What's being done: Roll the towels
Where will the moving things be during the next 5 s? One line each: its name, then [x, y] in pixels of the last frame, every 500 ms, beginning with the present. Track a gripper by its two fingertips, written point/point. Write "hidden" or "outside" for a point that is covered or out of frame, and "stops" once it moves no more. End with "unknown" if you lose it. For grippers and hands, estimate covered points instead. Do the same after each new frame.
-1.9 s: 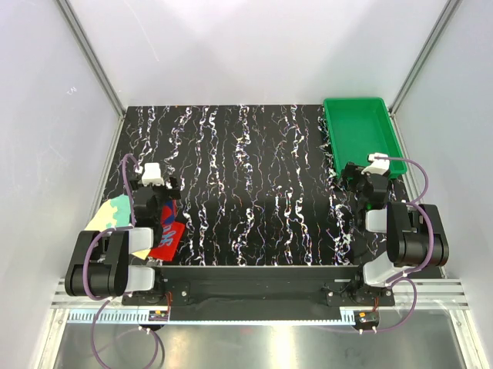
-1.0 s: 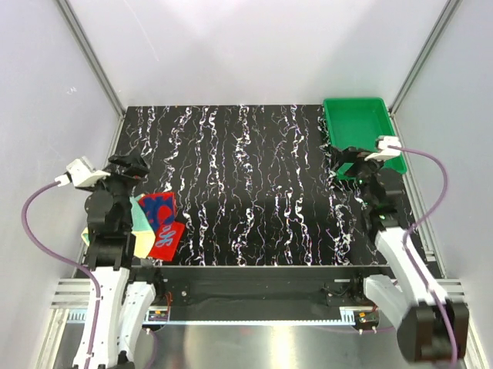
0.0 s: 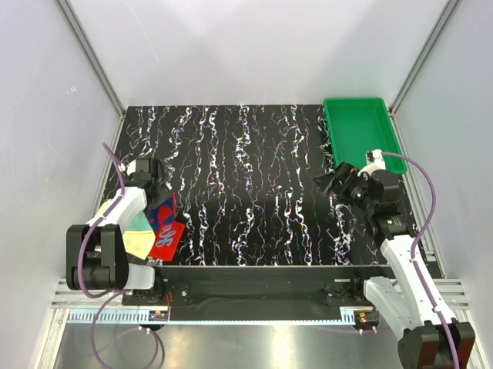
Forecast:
red and blue towel: [159, 221] [164, 210] [169, 198] [200, 199] [208, 205] stops
yellow and green towel: [120, 227] [128, 222] [135, 217] [147, 213] [142, 214] [137, 207] [129, 198] [126, 194] stops
left gripper: [149, 200]/[169, 195] [156, 180]/[168, 178] [162, 161]/[166, 160] [191, 175]/[198, 170] [162, 202]/[180, 190] [146, 207]/[167, 188] [138, 195]/[155, 178] [134, 189]/[149, 173] [160, 186]/[175, 167] [155, 193]/[173, 177] [158, 207]/[176, 189]
right gripper: [313, 179]/[333, 195] [313, 182]/[333, 198] [313, 185]/[333, 200] [305, 180]/[320, 199] [277, 171]/[278, 200] [264, 169]/[262, 201] [263, 176]/[260, 203] [263, 179]/[260, 204] [274, 148]/[268, 175] [263, 165]/[265, 193] [258, 171]/[258, 197]

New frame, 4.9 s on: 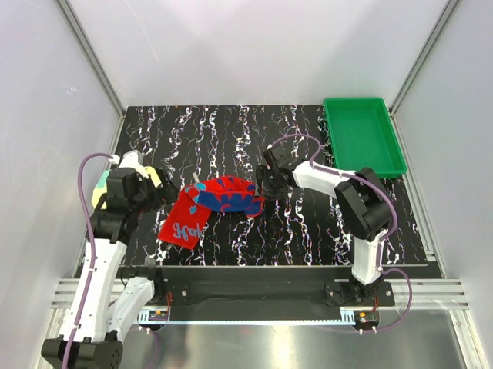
red and blue towel: [210, 207] [208, 208] [215, 208] [230, 207] [252, 209] [261, 219] [265, 224] [260, 222] [256, 213] [250, 194] [255, 210]
left gripper: [158, 207]/[176, 189] [159, 206]/[177, 189] [161, 207]/[179, 190] [163, 208]/[182, 193] [173, 212]/[192, 198] [188, 215]/[205, 205] [196, 215]/[212, 206] [200, 208]/[207, 202] [190, 195]/[195, 190] [167, 174]/[169, 169] [190, 171]/[193, 167]
right gripper: [258, 169]/[258, 197] [258, 183]/[255, 201] [267, 186]/[265, 197] [284, 181]/[284, 190] [305, 174]/[307, 181] [314, 197]/[316, 204] [317, 209]/[319, 216] [315, 208]/[317, 215] [320, 201]/[323, 207] [338, 190]/[341, 195] [323, 173]/[326, 178]

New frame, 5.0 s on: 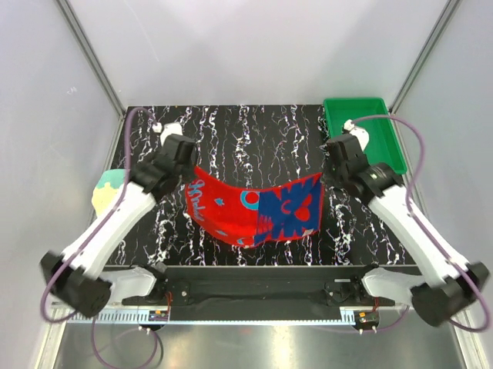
red and blue towel: [255, 211] [256, 201] [251, 181] [251, 181] [251, 181] [251, 181] [251, 182] [250, 187] [250, 192] [249, 191] [248, 185]
left gripper: [192, 171]/[196, 168] [186, 165]/[192, 165] [177, 151]/[193, 150] [167, 191]/[186, 179] [172, 206]/[188, 193] [177, 214]/[189, 203] [178, 210]/[186, 204] [175, 207]/[182, 202] [173, 203]/[178, 199] [173, 192]/[177, 189] [176, 175]/[180, 172]
right gripper: [322, 172]/[325, 177] [306, 162]/[312, 165] [302, 140]/[323, 149] [322, 156]/[336, 171] [316, 184]/[332, 198] [314, 203]/[328, 216] [316, 205]/[325, 215] [318, 206]/[325, 214] [321, 208]/[326, 213] [319, 197]/[323, 201] [312, 176]/[317, 179]

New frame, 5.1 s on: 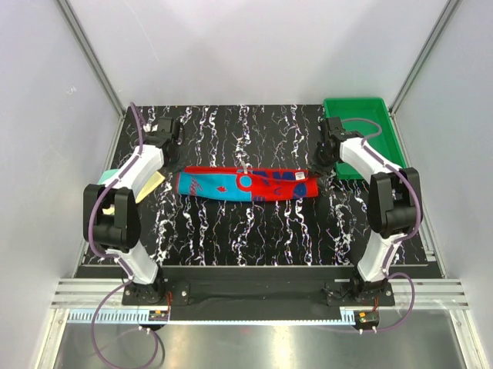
left gripper: [177, 170]/[181, 167] [174, 165]/[189, 161] [169, 149]/[189, 141] [201, 166]/[221, 161] [234, 185]/[253, 182] [265, 201]/[283, 202] [291, 208]/[305, 212] [310, 214]/[322, 220] [312, 200]/[320, 210] [311, 196]/[317, 198] [296, 175]/[302, 176]
right gripper: [310, 170]/[315, 173] [307, 168]/[319, 176] [310, 139]/[329, 153] [313, 149]/[330, 161] [316, 159]/[330, 170] [322, 167]/[333, 176] [340, 160]/[354, 173] [352, 158]/[368, 173] [351, 160]/[367, 175] stops

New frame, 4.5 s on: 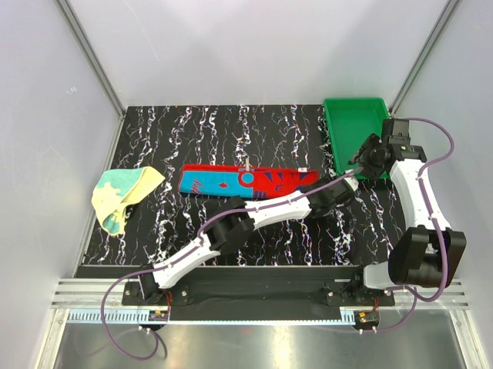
red and blue towel: [247, 182] [244, 179] [241, 175] [230, 177] [219, 177] [214, 181] [210, 182] [210, 182] [214, 184] [221, 189] [228, 193]
left gripper: [311, 195]/[317, 198] [295, 174]/[301, 175] [277, 154]/[283, 153] [230, 157]/[235, 154] [198, 154]/[204, 152] [186, 174]/[194, 173] [178, 173]/[194, 171] [174, 172]/[192, 166] [177, 177]/[194, 171] [185, 179]/[199, 175] [190, 181]/[202, 179]
right gripper: [349, 162]/[366, 178] [349, 161]/[365, 176] [348, 161]/[364, 175] [346, 162]/[363, 176] [343, 164]/[359, 178] [335, 170]/[351, 184] [298, 173]/[313, 186] [260, 172]/[270, 186] [251, 174]/[255, 190] [256, 179]/[256, 198] [262, 184]/[258, 205]

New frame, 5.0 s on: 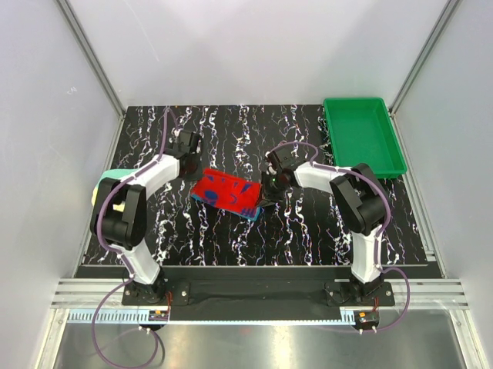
left gripper: [189, 181]/[202, 178] [192, 191]/[206, 186] [196, 200]/[210, 193] [193, 203]/[205, 197] [196, 194]/[204, 190] [210, 171]/[216, 168] [201, 174]/[209, 170] [187, 185]/[197, 179] [185, 186]/[195, 179] [186, 187]/[197, 180] [197, 187]/[212, 182]
right gripper: [262, 184]/[258, 205] [266, 181]/[263, 208] [271, 179]/[269, 211] [263, 168]/[258, 198] [263, 172]/[257, 202] [265, 175]/[259, 205] [265, 176]/[259, 206] [263, 176]/[255, 206] [249, 175]/[239, 204] [248, 189]/[237, 215] [265, 183]/[255, 211]

